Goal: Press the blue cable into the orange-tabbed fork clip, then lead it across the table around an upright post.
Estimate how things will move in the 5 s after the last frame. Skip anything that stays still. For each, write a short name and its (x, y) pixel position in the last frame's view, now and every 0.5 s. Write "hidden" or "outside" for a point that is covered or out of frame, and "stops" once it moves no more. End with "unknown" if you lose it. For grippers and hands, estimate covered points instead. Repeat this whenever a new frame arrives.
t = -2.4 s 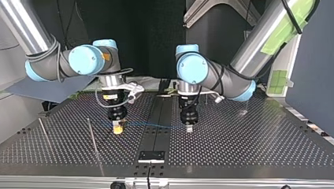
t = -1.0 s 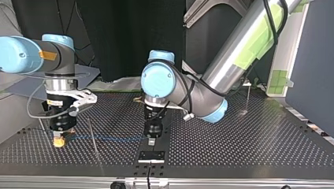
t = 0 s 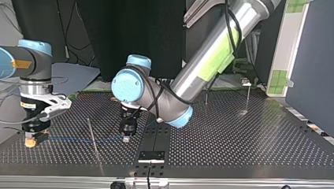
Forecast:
blue cable: (125, 135) (120, 134) (118, 135) (121, 133) (123, 132) (125, 131) (124, 129) stops
robot's left gripper: (126, 141) (118, 143) (114, 145) (119, 140) (121, 140) (125, 136) (126, 134) (128, 135) stops
robot's right gripper: (36, 139) (29, 138) (29, 137) (33, 134) (48, 125) (56, 117) (67, 110) (77, 102) (81, 97) (83, 91) (84, 83)

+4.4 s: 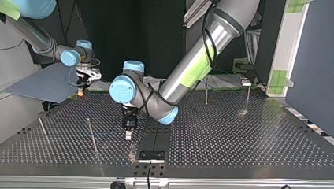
blue cable: (123, 130) (122, 130) (122, 129) (122, 129) (122, 128) (122, 127) (122, 125) stops
robot's left gripper: (129, 135) (130, 135) (131, 135) (133, 133) (126, 132) (122, 132) (117, 131) (109, 123) (107, 125) (100, 118) (96, 117)
robot's right gripper: (83, 92) (84, 85) (87, 77) (93, 70) stops

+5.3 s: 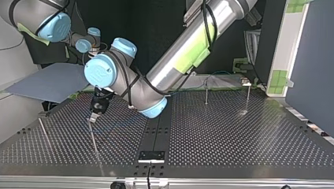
robot's left gripper: (95, 116) (95, 117) (100, 119) (106, 119) (105, 119) (105, 118) (109, 126) (108, 129) (109, 130) (119, 127) (136, 118)

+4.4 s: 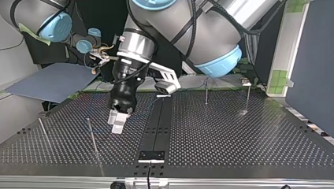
robot's left gripper: (115, 127) (133, 121) (142, 104) (150, 87) (159, 74) (163, 65) (168, 55) (173, 46) (181, 46) (187, 55) (196, 61)

